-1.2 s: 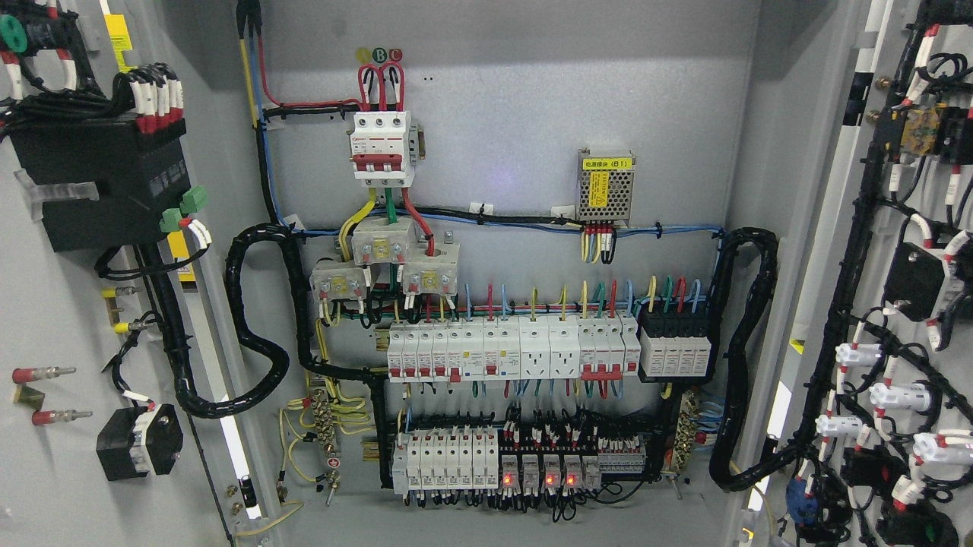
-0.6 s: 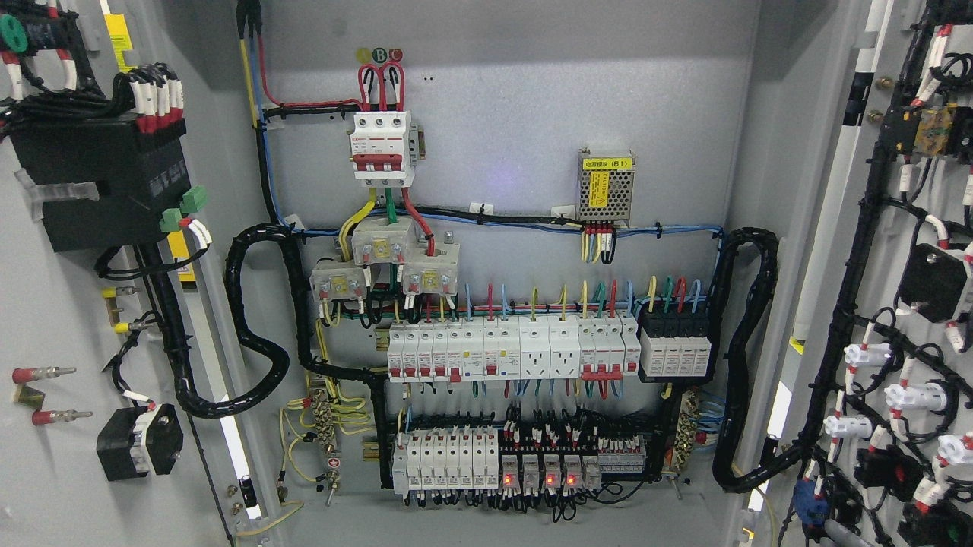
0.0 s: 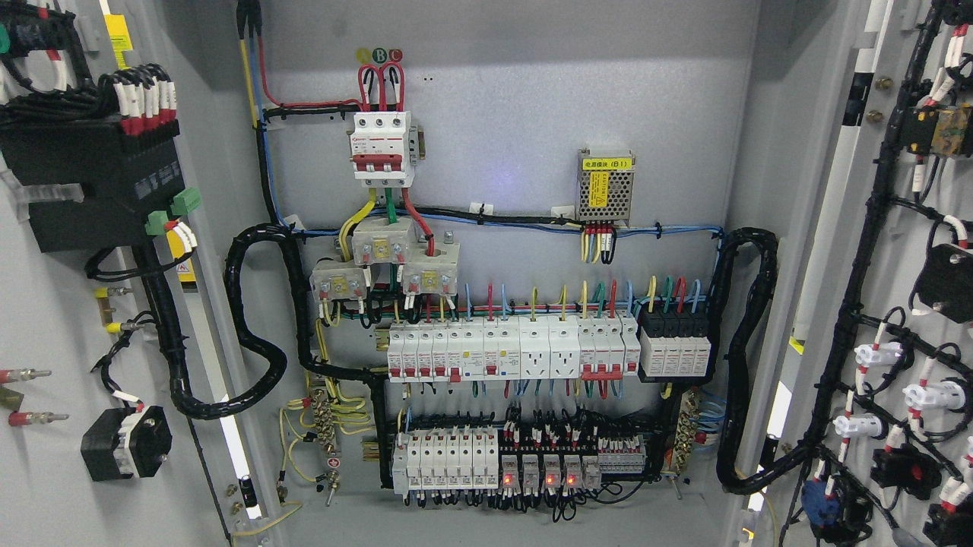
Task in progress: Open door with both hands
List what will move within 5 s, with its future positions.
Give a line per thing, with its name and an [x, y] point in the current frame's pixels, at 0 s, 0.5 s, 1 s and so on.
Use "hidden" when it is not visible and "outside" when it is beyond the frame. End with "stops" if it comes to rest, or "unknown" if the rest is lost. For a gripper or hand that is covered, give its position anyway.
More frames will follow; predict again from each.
grey cabinet door with black meter: [93, 290] [89, 293] [85, 296] [82, 299] [80, 302] stops

